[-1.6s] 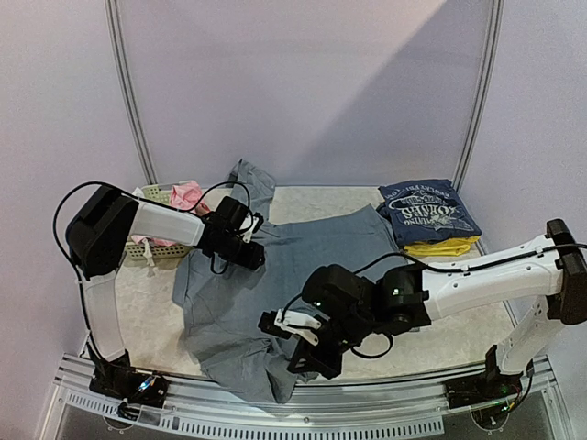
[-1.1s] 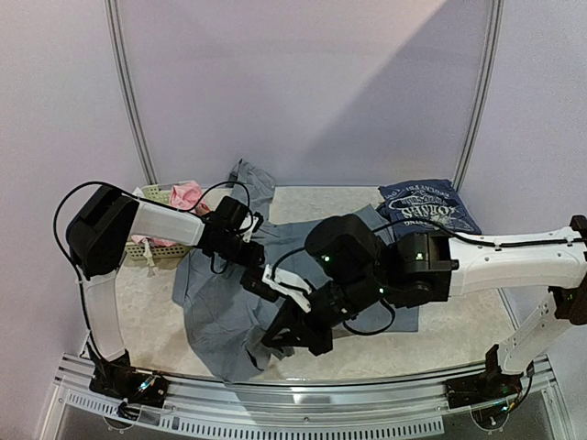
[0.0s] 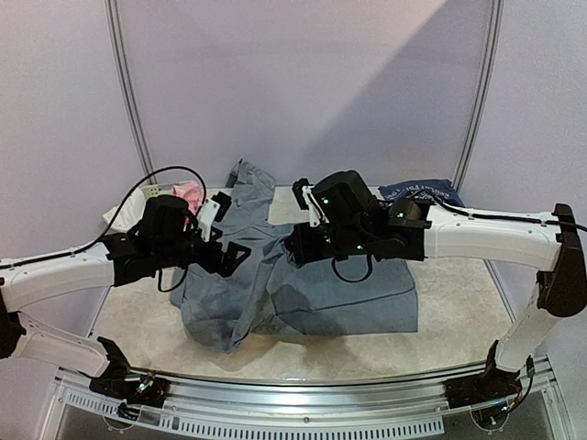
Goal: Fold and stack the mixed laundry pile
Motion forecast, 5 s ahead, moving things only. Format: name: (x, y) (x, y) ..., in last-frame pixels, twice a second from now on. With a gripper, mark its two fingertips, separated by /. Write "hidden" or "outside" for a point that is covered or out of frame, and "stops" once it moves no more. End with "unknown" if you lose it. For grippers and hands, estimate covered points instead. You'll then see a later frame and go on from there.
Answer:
robot's left gripper: (223, 235)/(251, 253) (242, 239)/(265, 269) (258, 247)/(277, 271) (271, 252)/(271, 252) (250, 267)/(250, 267) (251, 277)/(251, 277) stops
robot's right gripper: (288, 243)/(289, 243) (290, 245)/(291, 245) (290, 247)/(291, 247) (293, 250)/(305, 248) (361, 283)/(390, 277) (402, 317)/(428, 315) (411, 326)/(436, 327) (404, 333)/(427, 335) (401, 335)/(422, 336) (405, 327)/(417, 328) (408, 319)/(416, 320)

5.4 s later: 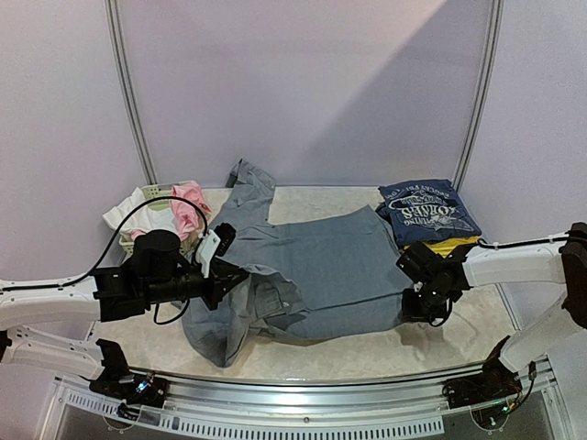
grey-blue long-sleeved shirt: (287, 275) (288, 275) (288, 276) (288, 273) (281, 261) stops
robot's left gripper: (248, 274)/(248, 274) (247, 274)/(247, 274) (245, 286)/(245, 286) (234, 279)/(234, 279) (234, 243)/(234, 243) (240, 224)/(240, 224) (245, 223)/(245, 223) (246, 211)/(246, 211) (244, 209)/(245, 209) (246, 206)/(250, 212) (221, 186)/(244, 201)
robot's right gripper: (410, 317)/(414, 318) (411, 318)/(412, 318) (417, 318)/(418, 318) (420, 312)/(420, 312) (409, 275)/(409, 276) (402, 259)/(403, 259) (398, 254)/(398, 254) (397, 253)/(397, 253) (395, 249)/(395, 249) (390, 247)/(403, 249) (386, 237)/(415, 242)

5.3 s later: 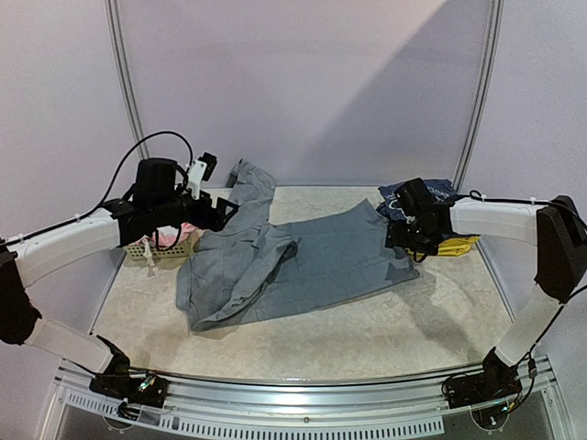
robot's left gripper: (210, 198)/(238, 209) (201, 251)/(228, 262) (230, 282)/(251, 290) (246, 284)/(246, 284) (229, 271)/(229, 271) (214, 258)/(222, 261) (182, 247)/(209, 253) (173, 284)/(195, 285) (175, 303)/(192, 303) (174, 285)/(189, 284) (176, 271)/(190, 270)
robot's right gripper: (391, 240)/(422, 245) (407, 257)/(438, 264) (406, 260)/(436, 268) (404, 261)/(434, 268) (401, 264)/(432, 270) (400, 263)/(430, 269) (396, 261)/(425, 268) (399, 275)/(421, 282) (403, 283)/(407, 285) (408, 293)/(409, 293) (410, 303)/(410, 303)

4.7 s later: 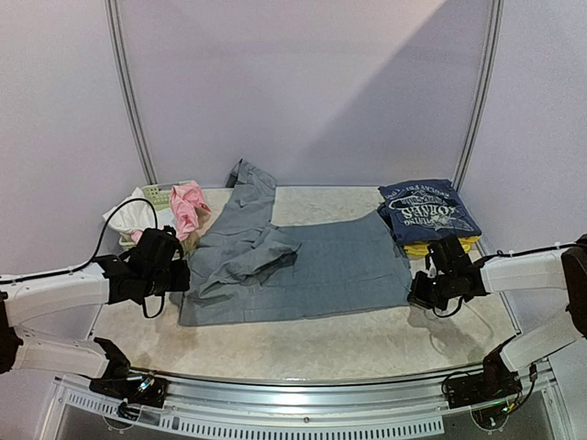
robot's left gripper: (175, 274)/(189, 273) (176, 267)/(191, 267) (181, 262)/(201, 264) (227, 233)/(251, 242) (270, 230)/(286, 243) (282, 251)/(285, 255) (273, 245)/(273, 245) (255, 268)/(255, 268) (234, 284)/(235, 285) (226, 262)/(251, 276) (255, 266)/(273, 277)
robot's right gripper: (410, 298)/(410, 299) (410, 306)/(416, 308) (415, 300)/(435, 307) (415, 272)/(438, 280) (406, 264)/(429, 272) (397, 269)/(420, 277) (389, 266)/(411, 273) (351, 250)/(372, 254) (305, 238)/(326, 242) (295, 247)/(317, 251) (322, 256)/(346, 258)

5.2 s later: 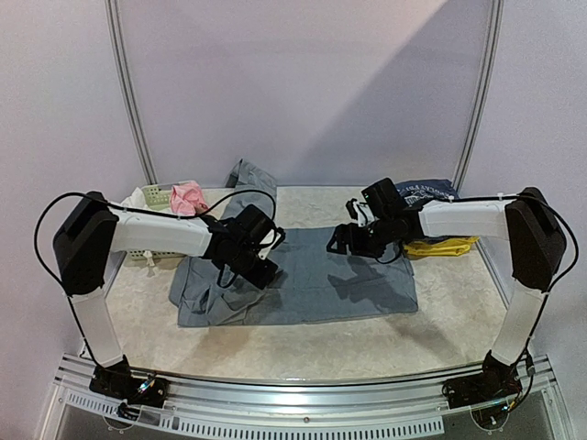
robot's left gripper: (257, 269)/(272, 280) (261, 277)/(261, 277) (273, 262)/(273, 262) (297, 262)/(297, 262) (303, 267)/(303, 267) (305, 271)/(305, 271) (306, 274)/(308, 277) (280, 257)/(296, 282) (249, 263)/(274, 292) (246, 265)/(271, 290) (242, 266)/(268, 288)
robot's right gripper: (327, 250)/(352, 253) (331, 253)/(356, 256) (335, 247)/(361, 251) (334, 249)/(353, 260) (318, 254)/(334, 270) (316, 260)/(323, 268) (318, 265)/(319, 266) (319, 254)/(319, 254) (326, 239)/(327, 239) (335, 215)/(335, 215) (343, 202)/(343, 202)

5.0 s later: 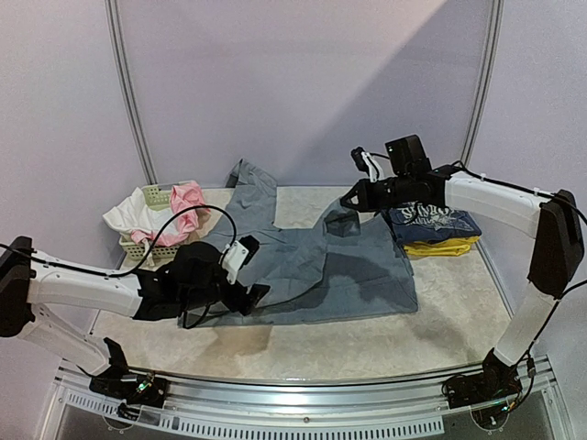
robot's left gripper: (242, 266)/(268, 288) (233, 273)/(257, 289) (222, 282)/(246, 296) (235, 292)/(258, 311) (267, 279)/(286, 303) (296, 271)/(308, 296) (318, 274)/(325, 298) (321, 296)/(321, 299) (319, 296)/(319, 296) (298, 275)/(298, 275) (282, 252)/(282, 252)
robot's right gripper: (343, 202)/(343, 202) (346, 214)/(347, 214) (348, 213)/(349, 213) (358, 208)/(359, 208) (362, 213)/(363, 213) (366, 217)/(367, 217) (368, 217)/(369, 217) (370, 218)/(370, 218) (370, 219)/(371, 219) (373, 246)/(374, 246) (362, 280)/(369, 281)

